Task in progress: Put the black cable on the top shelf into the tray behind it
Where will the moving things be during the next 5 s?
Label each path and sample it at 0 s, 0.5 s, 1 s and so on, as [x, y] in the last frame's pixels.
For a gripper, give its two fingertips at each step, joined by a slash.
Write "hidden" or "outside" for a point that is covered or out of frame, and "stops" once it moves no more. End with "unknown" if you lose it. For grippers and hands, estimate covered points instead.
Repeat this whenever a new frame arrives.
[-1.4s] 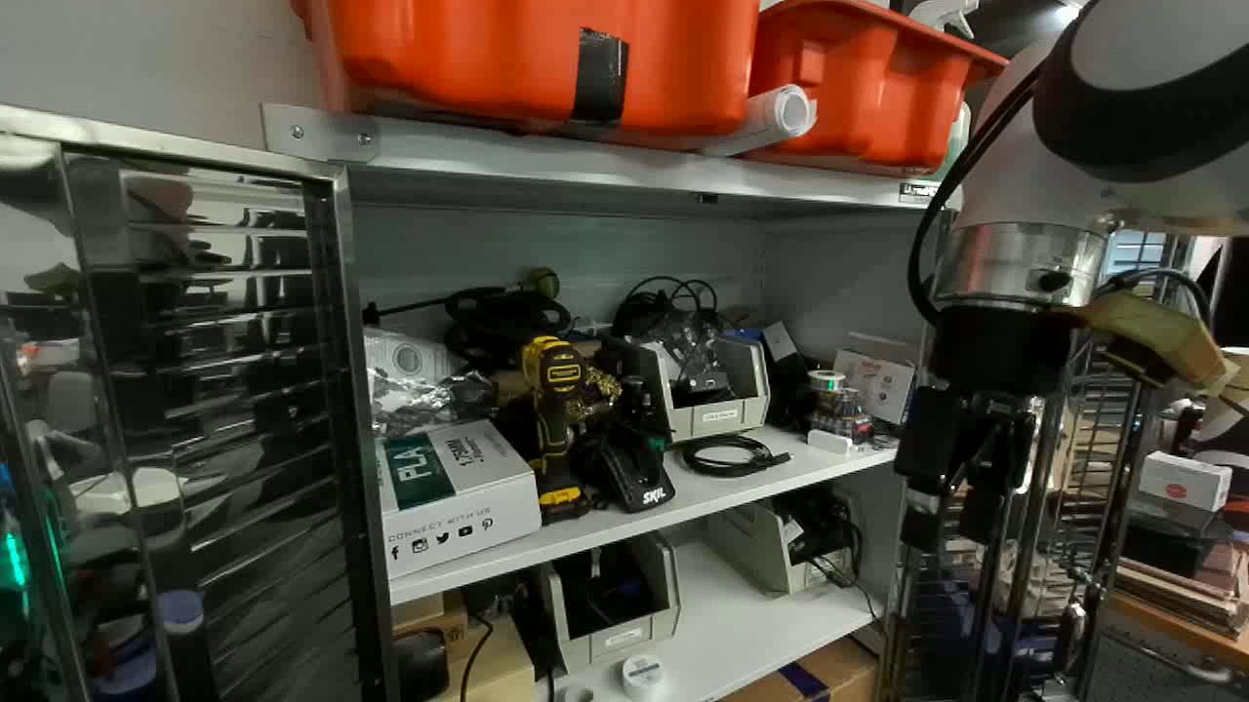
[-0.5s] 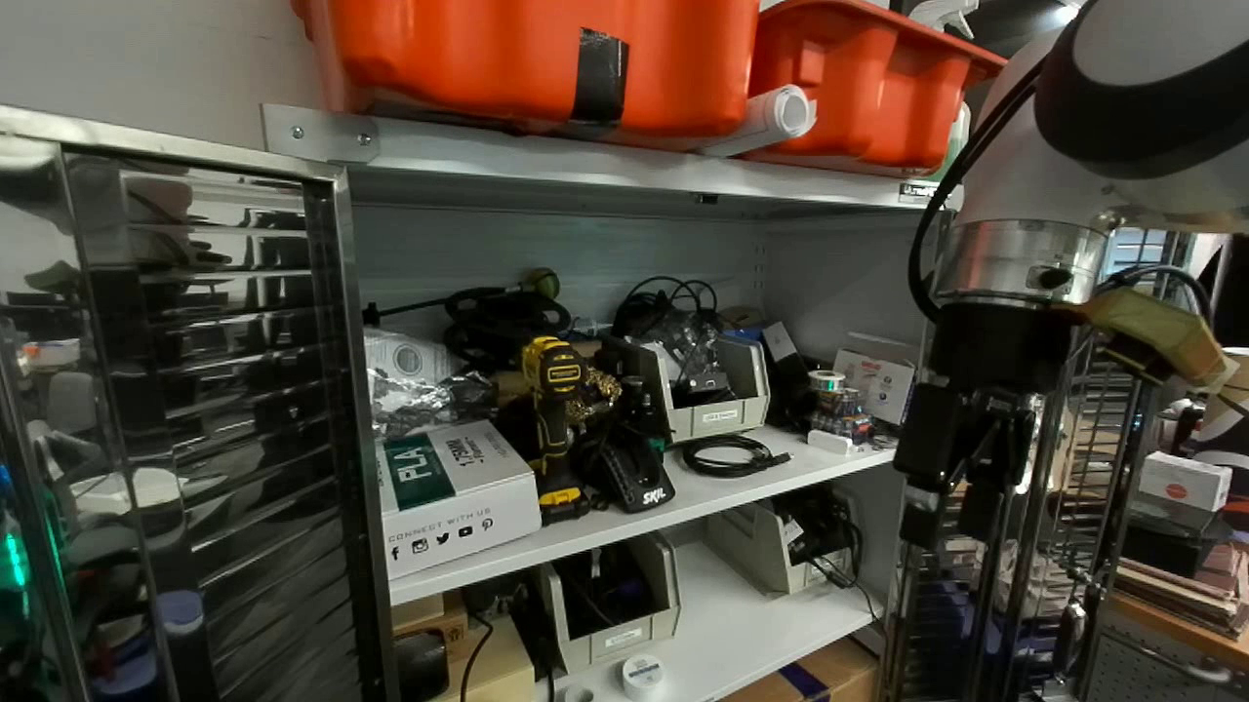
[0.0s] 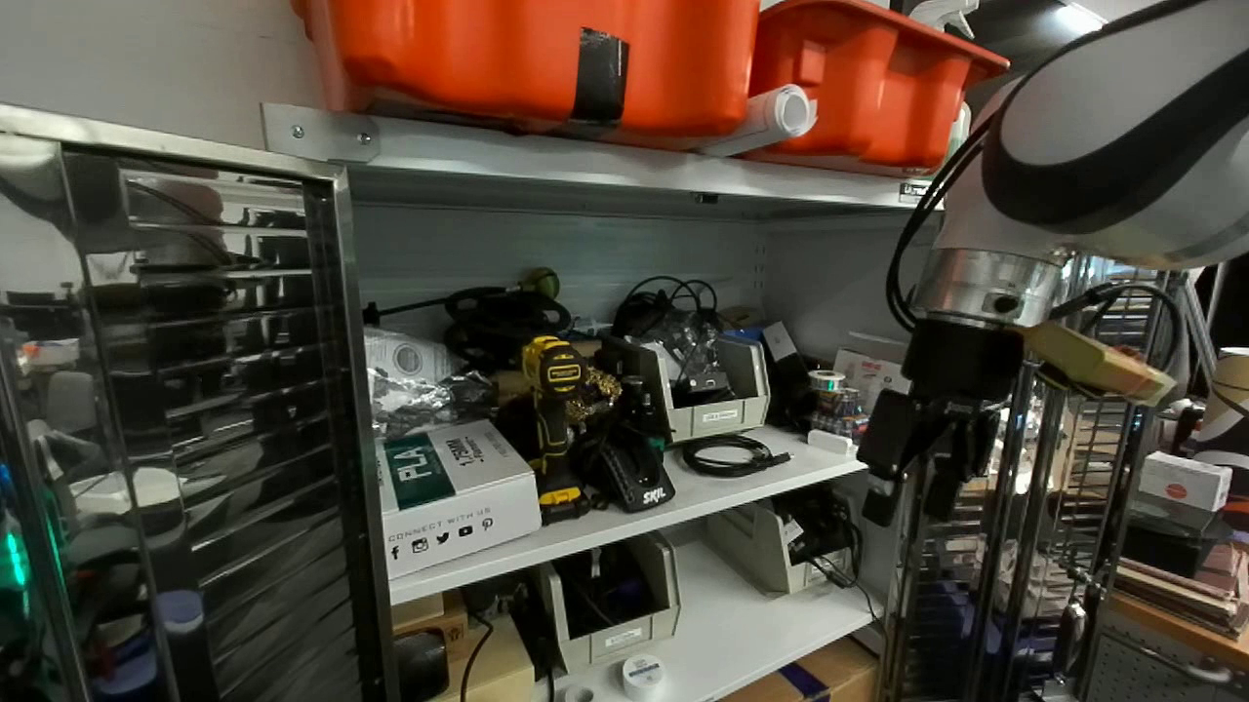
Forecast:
gripper: [935, 518]/[880, 523] [892, 530]/[837, 537] [847, 489]/[792, 490] [825, 464]/[770, 459] [816, 456]/[762, 446] [798, 447]/[744, 437] [790, 449]/[735, 443] [799, 462]/[742, 459] [794, 474]/[737, 471] [781, 473]/[747, 471] [778, 472]/[766, 471]

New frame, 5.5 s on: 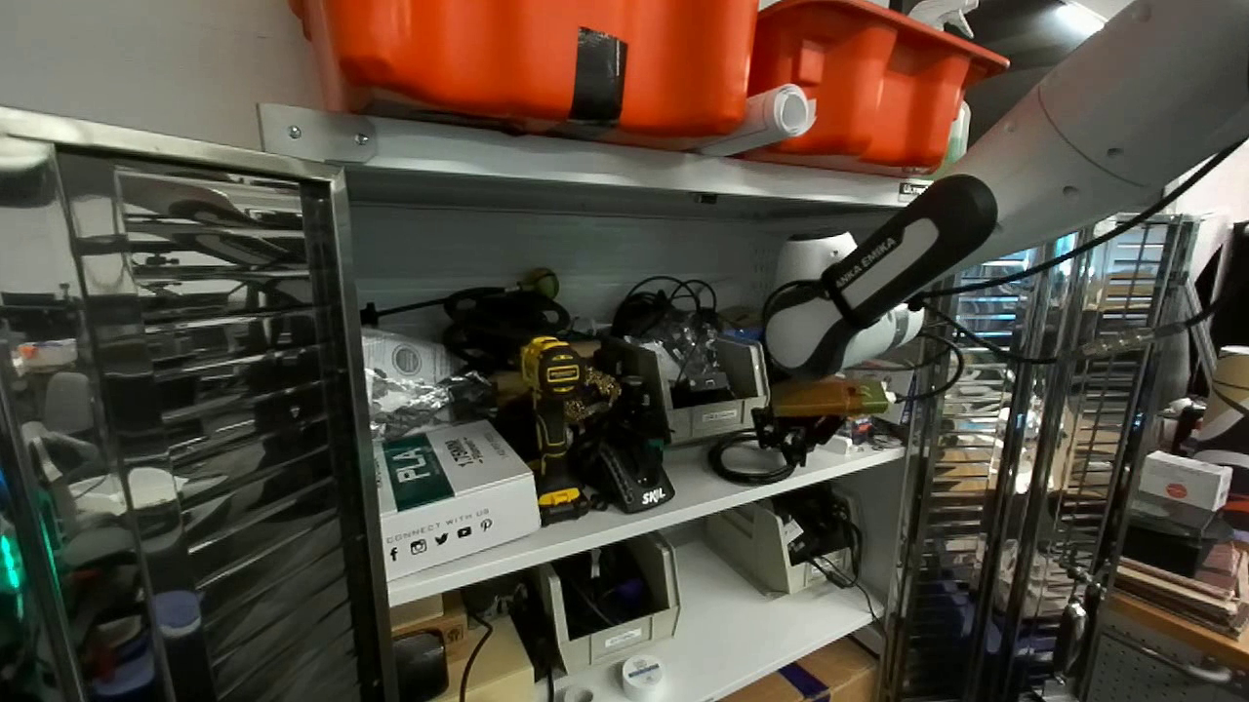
coiled black cable: [753, 458] [766, 431] [761, 394] [739, 367] [713, 348] [691, 339] [683, 343] [688, 357] stops
gripper: [800, 464]/[788, 464] [826, 436]/[813, 437] [812, 394]/[800, 393] [785, 364]/[774, 362] [754, 356]/[743, 354] [722, 347]/[713, 343] [712, 355]/[702, 351] [730, 359]/[699, 349] [730, 343]/[685, 328] [747, 356]/[700, 343] [770, 398]/[718, 389]

